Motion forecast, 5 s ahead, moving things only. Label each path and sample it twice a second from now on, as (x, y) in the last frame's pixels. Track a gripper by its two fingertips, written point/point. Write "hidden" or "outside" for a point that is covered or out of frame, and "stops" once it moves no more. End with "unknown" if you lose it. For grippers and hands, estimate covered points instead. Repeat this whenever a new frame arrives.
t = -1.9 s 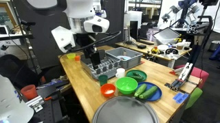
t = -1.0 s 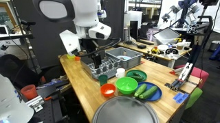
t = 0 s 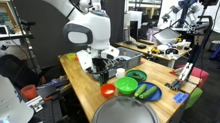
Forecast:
red bowl: (108, 90) (108, 90) (108, 90) (108, 90) (109, 91) (109, 90) (109, 90) (107, 92) (111, 91) (123, 85) (128, 81)
gripper: (104, 83)/(98, 74) (107, 86)/(101, 77) (113, 95)/(108, 84) (114, 100)/(110, 89) (114, 99)/(112, 93) (113, 95)/(112, 94) (111, 96)/(111, 95) (108, 99)/(108, 98) (113, 96)/(113, 95) (129, 91)/(129, 90) (134, 80)/(134, 79)

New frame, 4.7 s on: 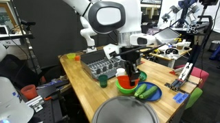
red bowl: (128, 82) (129, 80) (129, 78) (128, 75) (129, 77) (126, 77) (125, 77) (126, 77) (130, 75) (131, 74) (132, 75)
gripper: (133, 86)/(133, 85) (135, 80)/(134, 80) (135, 80)/(134, 80) (134, 76)/(133, 76) (136, 77)/(135, 77) (133, 76)/(133, 76) (132, 76)/(131, 76) (134, 75)/(133, 75) (137, 72)/(136, 72) (140, 71)/(139, 72) (140, 72)/(139, 72)

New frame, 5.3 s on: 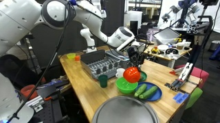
white grains: hidden hidden hidden (129, 83) (128, 85) (127, 87) stops
gripper: (140, 72)/(139, 72) (139, 70)/(138, 71) (139, 69)/(138, 69) (140, 69)/(139, 70) (140, 68)/(139, 69) (140, 66)/(139, 67) stops

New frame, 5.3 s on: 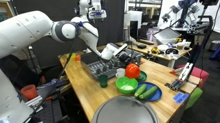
red bowl: (133, 71) (133, 71) (133, 70) (131, 68) (130, 67) (129, 66) (127, 65) (127, 64) (127, 66) (127, 74) (128, 80)
gripper: (139, 67)/(138, 67) (139, 67)/(138, 68) (139, 66)/(138, 67) (137, 64)/(137, 65) (136, 62)/(135, 63) (135, 62)/(135, 62) (134, 60)/(133, 61) (133, 59)/(133, 60) (133, 59)/(132, 60) (134, 71)/(133, 71) (136, 78)/(135, 78)

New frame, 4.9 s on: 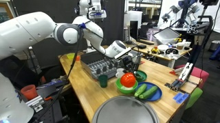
red bowl: (128, 80) (129, 80) (131, 80) (131, 80) (128, 80) (126, 79) (122, 80) (119, 80) (111, 82) (105, 86) (100, 90)
gripper: (136, 77)/(135, 78) (137, 81)/(136, 81) (139, 80)/(138, 80) (138, 81)/(137, 81) (135, 78)/(134, 79) (132, 77)/(132, 77) (128, 78)/(127, 78) (124, 78)/(123, 78) (116, 80)/(116, 80) (108, 85)/(108, 85) (106, 88)/(106, 88)

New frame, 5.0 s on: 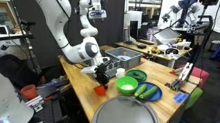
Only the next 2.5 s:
gripper: (106, 88)/(106, 88) (107, 93)/(104, 93) (110, 95)/(102, 94) (113, 90)/(104, 91) (114, 84)/(104, 87) (104, 80)/(96, 85)

